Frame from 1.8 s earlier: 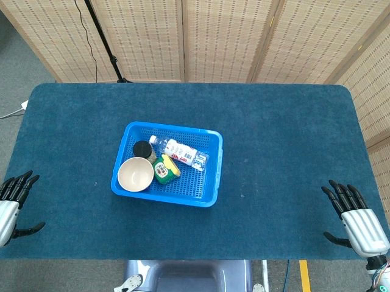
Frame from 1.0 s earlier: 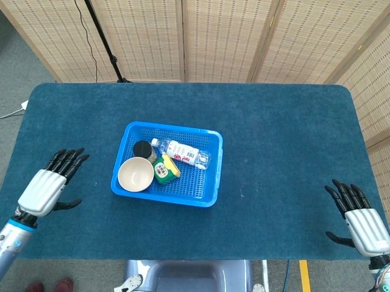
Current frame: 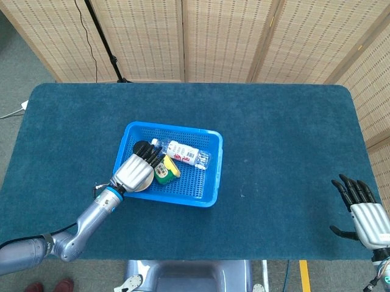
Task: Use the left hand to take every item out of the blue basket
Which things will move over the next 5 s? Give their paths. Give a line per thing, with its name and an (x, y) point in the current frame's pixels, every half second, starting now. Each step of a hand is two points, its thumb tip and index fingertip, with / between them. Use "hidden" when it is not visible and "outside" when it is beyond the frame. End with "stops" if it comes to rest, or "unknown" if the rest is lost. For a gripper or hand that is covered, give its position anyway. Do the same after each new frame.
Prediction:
beige bowl: (136, 175) (140, 178) (136, 172) (88, 156) (78, 160) (74, 161) (76, 163) stops
jar with black lid: (145, 153) (144, 155) hidden (144, 156) (144, 156) (144, 156) (144, 156) (144, 156) (146, 155) (145, 144) (117, 136)
left robot hand: (149, 179)/(165, 155) (154, 181)/(167, 166) (141, 172)/(156, 150) (94, 148)/(100, 134) (80, 156)/(86, 128) (90, 163)/(97, 125) (124, 171)/(139, 134) (138, 172)/(152, 136) (144, 169)/(153, 144) (144, 158)/(151, 135) (118, 150)/(121, 126)
right robot hand: (330, 227)/(331, 181) (330, 226)/(330, 180) (328, 228)/(328, 182) (324, 231)/(322, 185) (323, 232)/(320, 187) (323, 232)/(321, 187) (324, 231)/(322, 186) (325, 230)/(324, 184) (326, 228)/(325, 182) (326, 228)/(325, 182) (323, 230)/(321, 184)

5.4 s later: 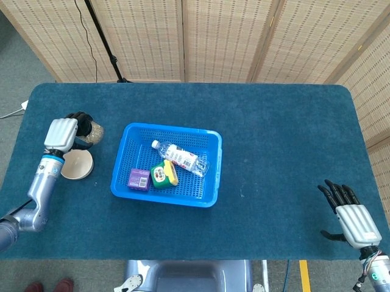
jar with black lid: (90, 130) (108, 143) stops
green container with yellow lid: (164, 174) (164, 174) (164, 174) (164, 174) (164, 174) (168, 172) (173, 170) (158, 156) (110, 161) (85, 189) (91, 204)
clear plastic water bottle: (181, 158) (181, 158) (181, 158) (181, 158) (181, 158) (182, 155) (181, 151) stops
left robot hand: (92, 144)/(92, 120) (105, 157)/(109, 117) (136, 181)/(157, 147) (147, 182)/(169, 155) (151, 182)/(172, 153) (157, 179)/(177, 156) (161, 179)/(179, 158) (147, 167)/(163, 143) (100, 174)/(113, 149) (74, 199)/(88, 177) (78, 206)/(91, 171)

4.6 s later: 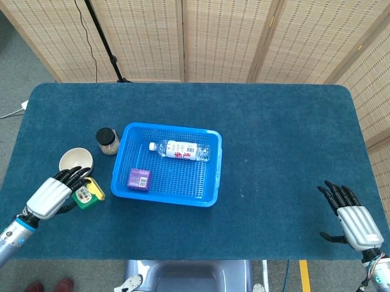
green container with yellow lid: (88, 193) (92, 206) stops
clear plastic water bottle: (180, 150) (180, 151) (180, 151) (180, 151) (180, 151) (177, 161) (179, 159) (166, 184) (156, 218) (158, 237) (161, 236)
left robot hand: (76, 203)/(90, 181) (79, 206)/(91, 169) (114, 190)/(129, 152) (151, 176)/(168, 140) (167, 173)/(184, 139) (175, 173)/(187, 149) (178, 169)/(189, 146) (160, 192)/(175, 171) (146, 224)/(164, 207) (148, 240)/(168, 230) (150, 239)/(175, 229)
right robot hand: (320, 233)/(317, 187) (323, 229)/(322, 182) (323, 229)/(322, 182) (324, 226)/(323, 181) (329, 221)/(331, 176) (331, 219)/(334, 174) (329, 220)/(332, 175) (327, 223)/(328, 177) stops

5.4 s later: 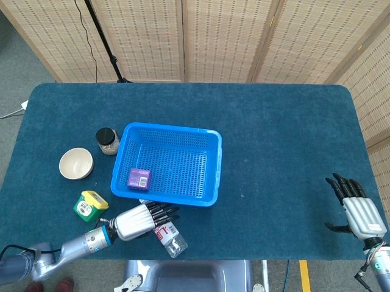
small purple box: (139, 180) (139, 180) (139, 180) (139, 180) hidden hidden (136, 175) (136, 175) (146, 174) (156, 172) (156, 172)
left robot hand: (151, 233)/(179, 217) (152, 220)/(177, 199) (153, 197)/(175, 168) (155, 183)/(178, 151) (149, 183)/(174, 157) (147, 182)/(173, 155) (153, 175)/(186, 144) (141, 176)/(166, 148) (149, 175)/(175, 148) (156, 174)/(185, 144) (151, 179)/(178, 147)

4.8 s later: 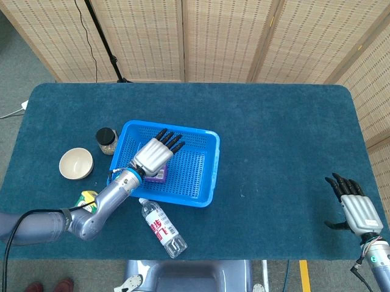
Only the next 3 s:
small purple box: (156, 172) (156, 172) (159, 169) (151, 159) (115, 150) (71, 163) (79, 163)
left robot hand: (155, 175)/(185, 142) (144, 186)/(169, 155) (152, 180)/(173, 155) (145, 170)/(162, 147) (111, 162)/(124, 136) (69, 176)/(77, 149) (76, 175)/(85, 150)
right robot hand: (325, 222)/(325, 178) (324, 223)/(324, 179) (323, 224)/(322, 179) (322, 224)/(321, 180) (320, 226)/(319, 182) (319, 229)/(316, 183) (318, 230)/(316, 184)

